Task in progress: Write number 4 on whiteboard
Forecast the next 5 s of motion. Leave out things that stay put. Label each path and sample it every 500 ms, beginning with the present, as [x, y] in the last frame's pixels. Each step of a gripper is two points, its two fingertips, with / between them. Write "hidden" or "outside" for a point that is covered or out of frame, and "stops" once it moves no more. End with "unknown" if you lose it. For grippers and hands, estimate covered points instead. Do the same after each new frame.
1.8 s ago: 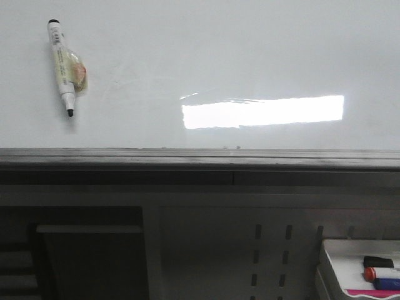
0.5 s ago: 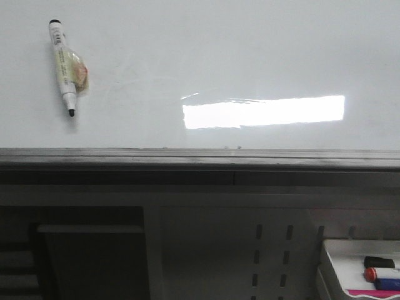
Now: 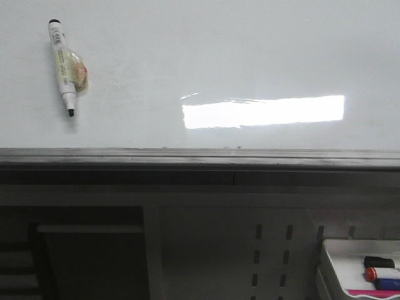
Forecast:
white marker with taped red magnet: [64, 67] [64, 67] [64, 67] [64, 67] [64, 67] [64, 67] [89, 50] [120, 27] [123, 37] [121, 45] [122, 50]
left gripper: outside outside outside outside [29, 25]/[64, 60] [76, 49]/[90, 80] [94, 46]/[104, 76] [102, 36]/[113, 65] [97, 50]/[108, 82] [96, 58]/[106, 91] [97, 61]/[107, 96]
right gripper: outside outside outside outside outside outside outside [316, 10]/[347, 19] [209, 19]/[263, 25] [165, 21]/[213, 25] [150, 20]/[182, 24]

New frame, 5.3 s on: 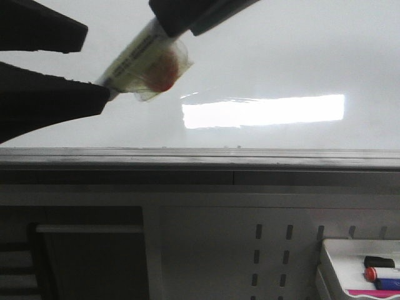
white marker with taped red magnet: [139, 58] [170, 43] [159, 31] [171, 60] [184, 20] [161, 47] [137, 75] [126, 85] [117, 85] [84, 88] [58, 90]
left gripper: [84, 38]/[107, 100] [30, 29]/[45, 81] [9, 29]/[0, 78] [9, 29]/[0, 78] [9, 29]/[0, 78] [42, 51]/[49, 98] [74, 73]/[99, 119] [98, 90]/[124, 125] [109, 96]/[126, 122] [93, 75]/[97, 118] [80, 58]/[76, 114]
right gripper: [162, 26]/[194, 31] [185, 17]/[209, 23] [167, 11]/[186, 13] [176, 39]/[198, 43] [196, 0]/[214, 0] [170, 22]/[194, 24] [144, 45]/[173, 47] [130, 52]/[160, 54] [124, 49]/[155, 51] outside outside

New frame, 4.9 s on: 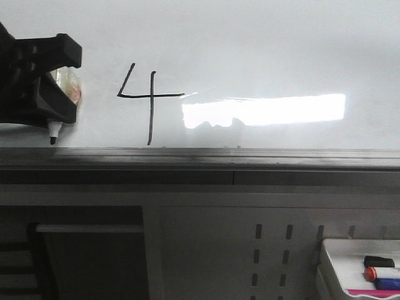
left gripper: [79, 58]/[74, 114] [83, 59]/[81, 114] [23, 68]/[56, 53] outside outside outside outside outside outside outside outside

